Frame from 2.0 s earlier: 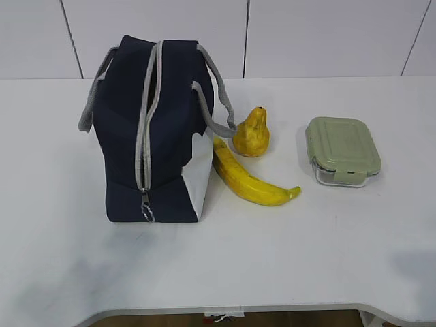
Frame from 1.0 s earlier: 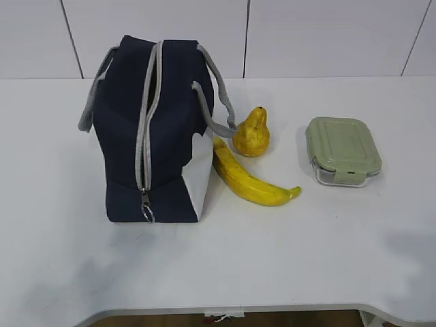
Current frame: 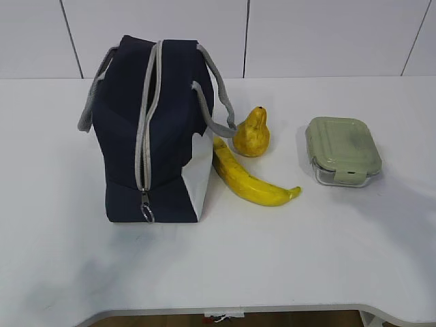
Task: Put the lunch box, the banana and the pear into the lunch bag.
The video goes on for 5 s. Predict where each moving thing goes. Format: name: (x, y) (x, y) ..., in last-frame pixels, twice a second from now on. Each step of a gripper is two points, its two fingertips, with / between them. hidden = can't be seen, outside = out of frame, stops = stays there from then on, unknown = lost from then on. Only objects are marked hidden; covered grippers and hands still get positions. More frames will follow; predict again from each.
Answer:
robot's right gripper: outside outside (422, 142)/outside (403, 123)/(415, 138) (401, 123)/(413, 136) (394, 111)/(409, 132) (384, 125)/(398, 146) (362, 139)/(376, 160) (359, 137)/(372, 158) (356, 139)/(369, 161) (353, 136)/(366, 158)

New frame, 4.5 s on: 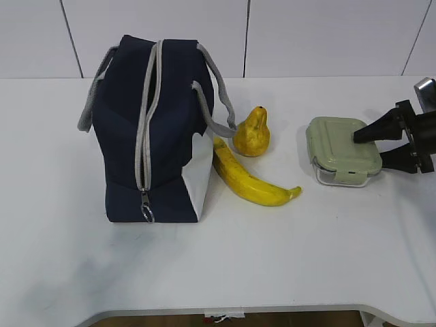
lunch box with green lid: (343, 151) (343, 151) (343, 151) (344, 151) (345, 151) (346, 132) (346, 91) (305, 59) (278, 29) (244, 25) (210, 27)
robot's left gripper: outside outside outside outside outside outside outside outside (28, 94)/(49, 80) (94, 93)/(115, 81) (110, 98)/(111, 97)
robot's right gripper: (356, 139)/(369, 161) (354, 136)/(366, 158) (352, 138)/(364, 158) (354, 140)/(362, 155) (354, 140)/(362, 156) (365, 125)/(375, 140) (372, 79)/(382, 96) (320, 46)/(330, 64) (292, 4)/(303, 24) outside/(273, 21) outside/(242, 21)

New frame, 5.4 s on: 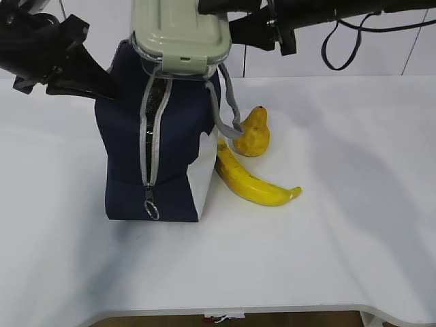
navy lunch bag: (158, 130) (156, 130) (153, 130) (150, 131) (146, 133) (146, 140) (148, 141) (149, 142) (149, 140) (146, 138) (146, 138)
lunch box with green lid: (181, 30) (175, 54) (170, 78) (163, 102) (150, 127) (145, 139) (148, 142) (148, 147) (151, 155) stops
robot's left gripper: (117, 93)/(117, 93) (115, 85)/(115, 85) (115, 84)/(115, 84) (100, 102)/(101, 102) (93, 112)/(93, 112) (79, 129)/(79, 129) (83, 134)/(83, 134) (88, 135)/(88, 135) stops
robot's right gripper: (202, 10)/(214, 34) (210, 69)/(225, 83) (192, 83)/(209, 93) (171, 94)/(190, 103) (155, 116)/(173, 123) (156, 130)/(173, 137) (159, 136)/(177, 141) (160, 138)/(181, 144) (161, 122)/(188, 127) (176, 81)/(200, 83) (215, 65)/(242, 65)

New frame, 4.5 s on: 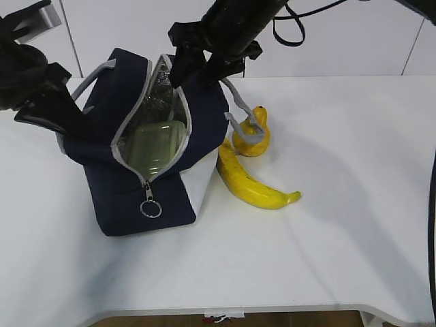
yellow banana: (251, 181) (250, 181) (250, 181) (250, 181) (250, 181) (250, 181) (251, 184) (253, 186) (253, 178) (248, 164) (246, 140)
yellow pear: (252, 134) (252, 134) (252, 134) (252, 134) (253, 135) hidden hidden (251, 135) hidden (261, 133) (261, 133)
robot's right gripper: (175, 82)/(200, 84) (212, 63)/(239, 63) (248, 115)/(274, 108) (240, 147)/(272, 139) (227, 164)/(256, 155) (226, 185)/(253, 175) (232, 193)/(252, 186) (240, 202)/(255, 196) (233, 187)/(248, 182) (228, 172)/(244, 168) (223, 147)/(240, 144)

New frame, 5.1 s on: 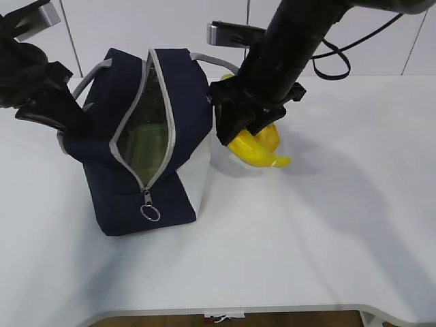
navy lunch bag: (142, 137) (140, 137) (140, 137) (140, 137) (146, 134) (146, 131) (146, 128) (144, 127) (142, 127) (139, 128) (137, 129)
lunch box with green lid: (149, 157) (147, 157) (147, 157) (147, 157) (150, 156) (151, 153) (150, 151) (147, 151) (145, 153) (142, 155) (139, 156)
yellow banana: (246, 134) (250, 104) (268, 71) (309, 5) (222, 25) (182, 65) (160, 94) (152, 114) (137, 127) (126, 134) (123, 134)
robot's left gripper: (88, 132)/(88, 132) (88, 131)/(88, 131) (88, 131)/(88, 131) (88, 131)/(89, 131) (108, 118)/(108, 118) (113, 112)/(113, 112) (93, 96)/(93, 96) (96, 88)/(96, 88) (95, 90)/(95, 90) (91, 94)/(91, 93) (88, 97)/(89, 97)
robot's right gripper: (223, 139)/(240, 137) (227, 109)/(245, 107) (246, 78)/(264, 74) (285, 4)/outside (195, 10)/(216, 17) (148, 61)/(166, 71) (136, 81)/(152, 90) (135, 109)/(154, 115) (134, 84)/(163, 89) (197, 47)/(227, 44) (277, 46)/(305, 46)

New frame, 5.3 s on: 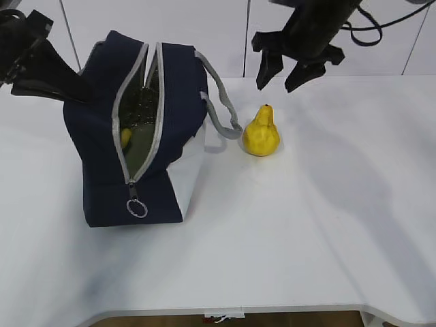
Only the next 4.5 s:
yellow pear: (261, 133) (261, 133) (261, 133) (256, 115) (227, 48) (176, 42) (143, 58) (143, 88) (143, 118) (142, 137)
robot's right gripper: (262, 82)/(288, 85) (256, 114)/(280, 117) (252, 116)/(275, 120) (255, 104)/(267, 106) (235, 27)/(248, 34) outside/(194, 8) (163, 60)/(177, 65) (153, 85)/(177, 91) (173, 41)/(204, 46) (187, 87)/(216, 90)

